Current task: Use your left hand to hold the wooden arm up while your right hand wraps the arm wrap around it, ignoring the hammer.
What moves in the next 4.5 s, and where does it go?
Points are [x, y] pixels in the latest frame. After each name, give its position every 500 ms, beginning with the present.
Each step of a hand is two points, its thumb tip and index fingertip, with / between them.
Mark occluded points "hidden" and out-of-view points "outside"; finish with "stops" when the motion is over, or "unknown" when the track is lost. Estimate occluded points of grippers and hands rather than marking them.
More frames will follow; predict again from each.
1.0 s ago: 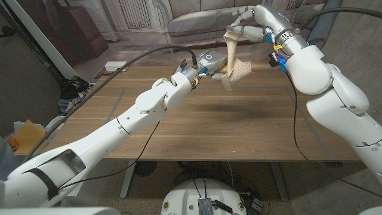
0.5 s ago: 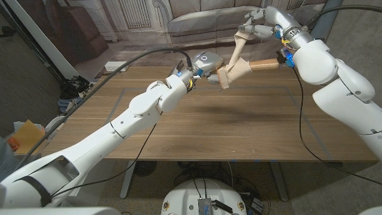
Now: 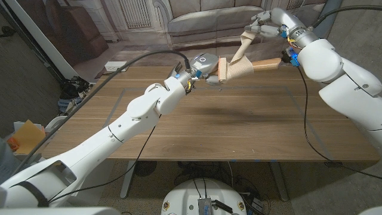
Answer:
wooden arm: [245, 67] [244, 63] [243, 57] [240, 51] [237, 49] [236, 47] [234, 46] [231, 46] [228, 47] [228, 48]
beige arm wrap: [237, 63] [236, 62] [234, 58] [231, 52] [231, 51] [231, 50] [231, 50] [230, 50] [227, 51] [227, 51]
left robot hand: [222, 81]/[224, 66] [222, 79]/[222, 63] [222, 73]/[219, 57] [222, 67]/[215, 52] [220, 65]/[213, 51] [219, 63]/[211, 49] [217, 63]/[210, 48] [215, 63]/[208, 49] [213, 63]/[205, 50] [213, 64]/[205, 51]
right robot hand: [245, 29]/[249, 27] [245, 37]/[249, 36] [247, 47]/[251, 45] [253, 53]/[255, 51] [254, 53]/[256, 53] [253, 54]/[255, 54] [253, 55]/[256, 56] stops

